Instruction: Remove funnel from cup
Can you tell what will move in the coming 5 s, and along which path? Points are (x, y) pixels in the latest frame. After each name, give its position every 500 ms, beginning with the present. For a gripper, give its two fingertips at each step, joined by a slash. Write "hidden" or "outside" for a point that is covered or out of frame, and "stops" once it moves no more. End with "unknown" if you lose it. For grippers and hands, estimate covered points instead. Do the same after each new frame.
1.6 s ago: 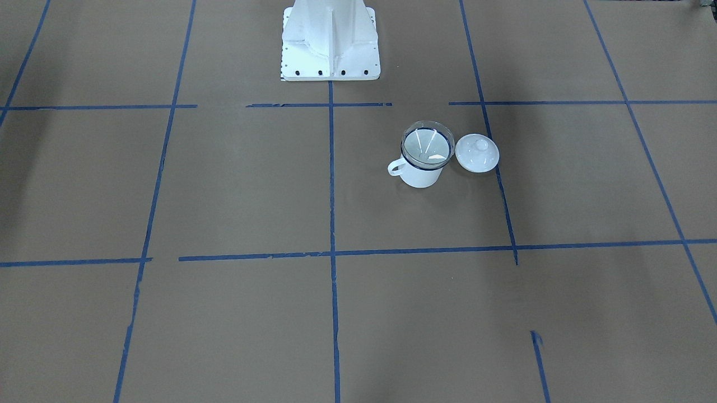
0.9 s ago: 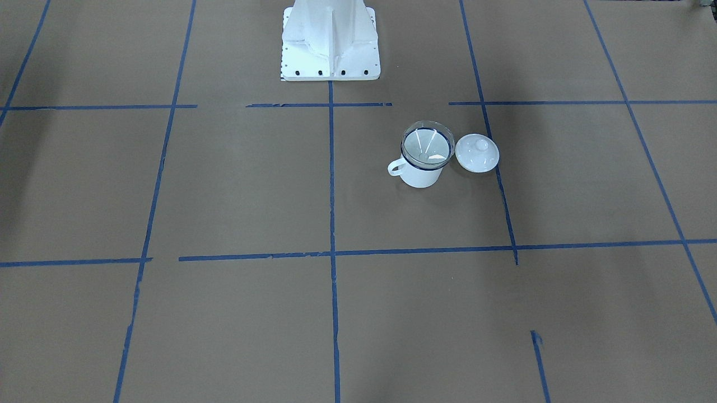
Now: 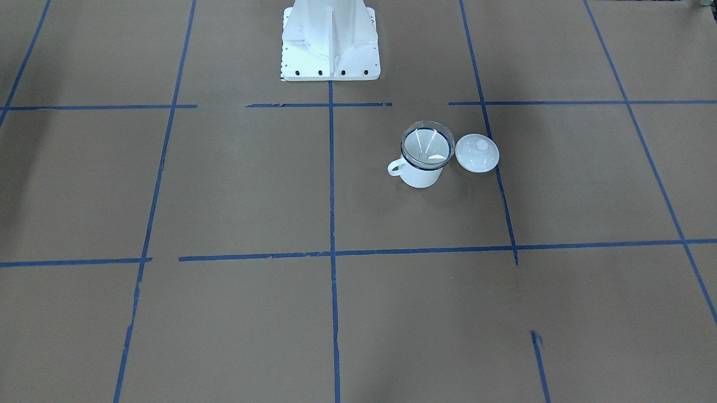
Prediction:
clear plastic funnel: (427, 148) (427, 148) (427, 148) (427, 148) (427, 148) (427, 148) (427, 148) (427, 148) (428, 147) (430, 144) (442, 161)
robot's left gripper: outside outside outside outside outside/(675, 143) (561, 152)/(519, 151) (443, 139)/(404, 145) (417, 141)/(385, 147) (407, 150)/(399, 151) (408, 151)/(406, 152) (419, 132)/(417, 132)

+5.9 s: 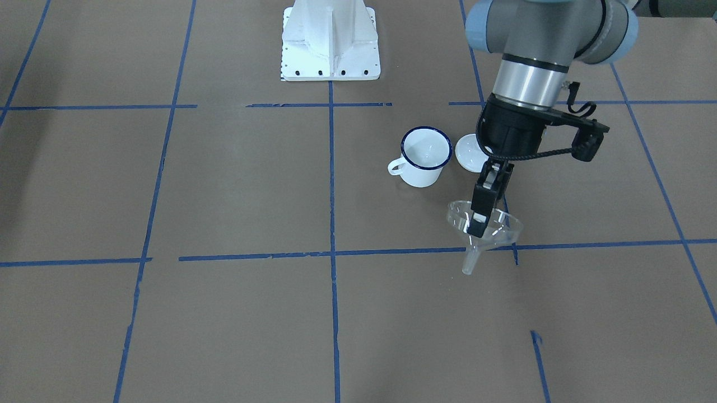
clear plastic funnel: (482, 231) (487, 275) (491, 320) stops
robot's left gripper: (475, 233)/(474, 233) (512, 320)/(512, 321) (499, 331)/(499, 332) (492, 326)/(491, 334) (491, 289)/(475, 304) (509, 203)/(474, 209) (550, 114)/(507, 116) (529, 123)/(487, 121) (510, 150)/(472, 146) (503, 147)/(467, 142) (503, 149)/(467, 144)

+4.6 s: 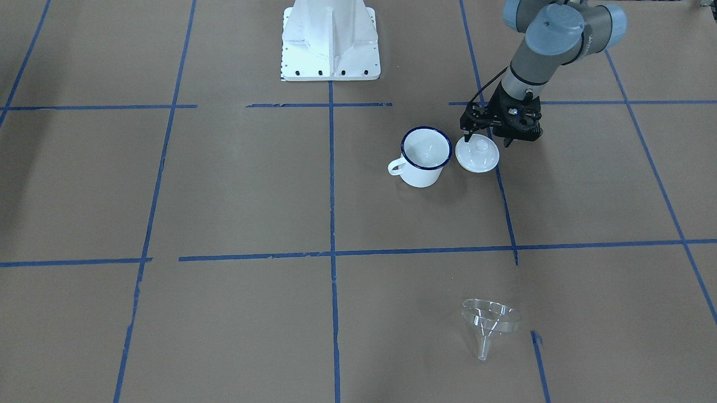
white round lid: (477, 153) (477, 153) (477, 153) (477, 152) (478, 148) (476, 142) (467, 134) (457, 129) (441, 139) (427, 148) (427, 145)
robot's left gripper: (503, 147)/(467, 143) (502, 149)/(467, 145) (500, 148)/(465, 145) (496, 150)/(463, 146) (484, 149)/(471, 148) (496, 134)/(482, 132) (516, 107)/(501, 105) (463, 125)/(448, 125) (439, 141)/(424, 142) stops

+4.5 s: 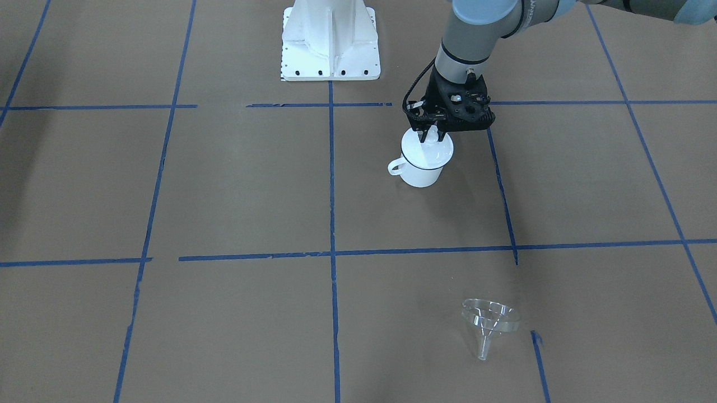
robot's left gripper: (438, 141)/(422, 143) (435, 139)/(420, 140) (439, 138)/(424, 139) (438, 139)/(424, 140) (438, 139)/(422, 140) (452, 135)/(412, 137) (493, 137)/(450, 134) (629, 148)/(580, 141) outside outside outside

